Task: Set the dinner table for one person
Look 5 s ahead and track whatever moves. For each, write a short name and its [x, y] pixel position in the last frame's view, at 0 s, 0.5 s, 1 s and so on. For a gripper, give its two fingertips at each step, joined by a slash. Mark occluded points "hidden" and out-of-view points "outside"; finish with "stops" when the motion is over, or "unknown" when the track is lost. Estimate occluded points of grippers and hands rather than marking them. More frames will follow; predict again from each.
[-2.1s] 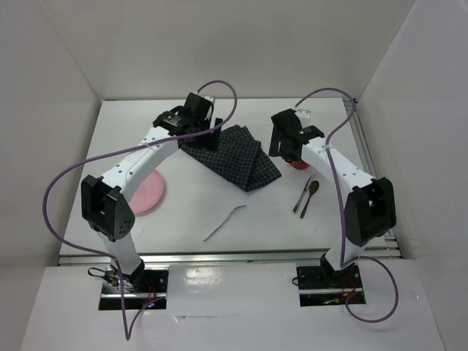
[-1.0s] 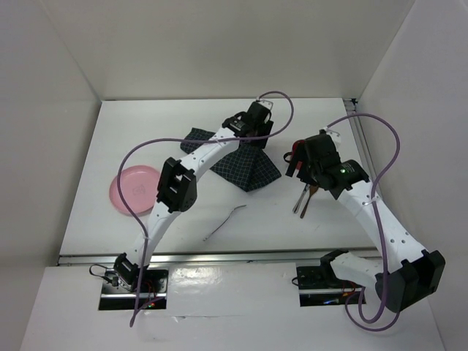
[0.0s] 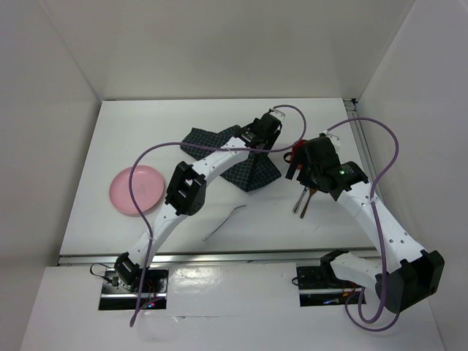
dark checkered placemat: [233, 156] [232, 156] [230, 157] [235, 159] [237, 157] [234, 156] [226, 148] [211, 123] [210, 131] [228, 108] [217, 129]
robot's left gripper: [252, 140]/[264, 147] [254, 149]/[259, 152] [252, 142]/[252, 142] [246, 141]/[246, 141] [219, 146]/[220, 146] [216, 151]/[217, 151] [206, 146]/[207, 146] [172, 84]/[173, 84] [165, 88]/[165, 88] [180, 83]/[180, 83] [173, 129]/[177, 125]
robot's right gripper: [290, 174]/[312, 183] [290, 176]/[312, 185] [287, 177]/[310, 186] [281, 178]/[302, 186] [268, 191]/[281, 200] [263, 181]/[272, 192] [266, 175]/[266, 175] [259, 113]/[259, 113] [257, 102]/[257, 102] [259, 73]/[259, 73] [252, 126]/[253, 127]

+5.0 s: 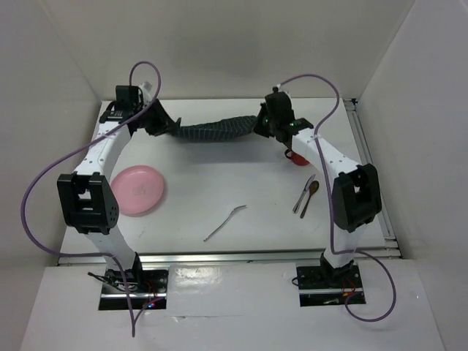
dark checkered placemat: [216, 129] [222, 154] [223, 156] [225, 160] [228, 163] [230, 167] [231, 170] stops
pink plate: [137, 189] [137, 189] [137, 189] [137, 189] [137, 189] [137, 189] [137, 189] [137, 189] [139, 187] [147, 165] [168, 144]
robot's left gripper: [172, 129]/[177, 126] [152, 121]/[152, 121] [190, 155]/[190, 155] [190, 160]/[190, 160] [194, 164]/[194, 164] [195, 172]/[195, 172] [180, 164]/[190, 162] [112, 186]/[127, 169] [123, 216]/[132, 197] [131, 200]/[131, 200] [167, 139]/[167, 139]
robot's right gripper: [252, 127]/[253, 127] [255, 158]/[271, 162] [252, 146]/[252, 146] [256, 159]/[256, 159] [263, 168]/[263, 168] [266, 170]/[266, 170] [262, 171]/[266, 172] [246, 142]/[266, 146] [248, 156]/[268, 160] [249, 156]/[269, 159] [262, 154]/[282, 158]

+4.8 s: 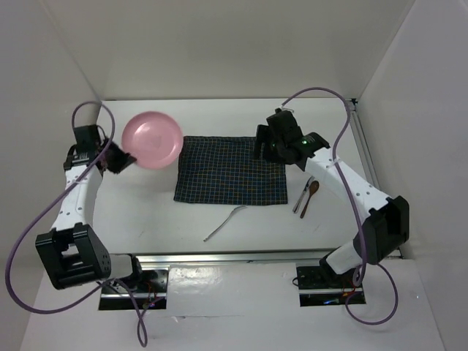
pink plate: [152, 140] [194, 152] [236, 165] [234, 164] stops
red mug: hidden hidden [301, 151] [301, 151] [301, 151] [301, 151] [300, 149] [301, 143] [279, 124] [274, 136] [271, 141]
robot's left gripper: [134, 160]/[134, 160] [209, 157]/[209, 157] [215, 169]/[215, 169] [210, 168]/[210, 168] [201, 173]/[216, 169] [196, 150]/[215, 146] [188, 148]/[207, 144] [187, 149]/[206, 146] [182, 150]/[202, 147] [175, 150]/[196, 147] [175, 151]/[195, 148]
robot's right gripper: [254, 154]/[274, 158] [280, 153]/[300, 159] [291, 152]/[312, 159] [292, 156]/[313, 163] [301, 159]/[318, 168] [308, 149]/[319, 156] [308, 152]/[313, 154] [314, 145]/[315, 145] [290, 125]/[291, 125] [283, 139]/[284, 140] [277, 129]/[295, 136]

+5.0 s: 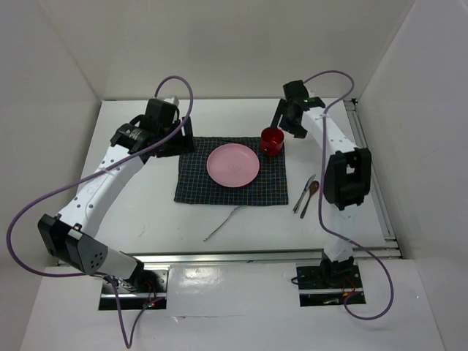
metal fork: [225, 222] [225, 222] [225, 222] [220, 220] [206, 182] [196, 172] stops
wooden spoon: [310, 198] [310, 198] [310, 198] [310, 198] [310, 198] [310, 198] [310, 198] [310, 198] [310, 196] [310, 184] [276, 178]
robot's left gripper: [175, 151]/[195, 148] [203, 211]/[221, 221] [214, 223]/[226, 231] [219, 226]/[219, 226] [206, 172]/[206, 172] [193, 168]/[193, 168] [193, 171]/[199, 171] [187, 167]/[202, 168] [180, 146]/[197, 146] [180, 144]/[197, 144] [179, 143]/[196, 142]
robot's right gripper: [277, 129]/[295, 136] [304, 157]/[322, 167] [302, 161]/[321, 171] [303, 161]/[321, 170] [303, 161]/[321, 170] [303, 161]/[321, 170] [302, 185]/[319, 195] [306, 200]/[315, 206] [305, 203]/[310, 207] [311, 195]/[311, 196] [272, 182]/[273, 182]

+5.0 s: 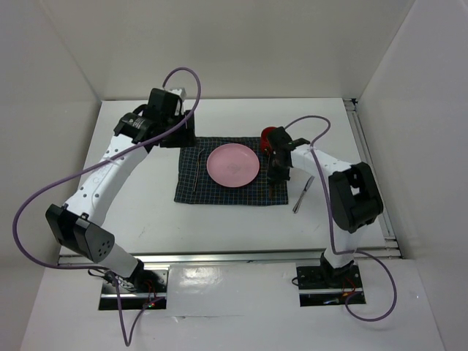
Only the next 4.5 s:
metal table knife: [303, 194] [303, 194] [303, 194] [303, 194] [304, 194] [304, 192] [294, 184] [276, 175] stops
robot's right gripper: [271, 183]/[271, 183] [264, 183]/[264, 183] [264, 183]/[269, 184] [298, 179]/[310, 184] [297, 197]/[308, 201] [304, 197]/[304, 197] [297, 179]/[297, 179] [284, 174]/[284, 174] [273, 170]/[292, 175] [307, 156]/[329, 169]

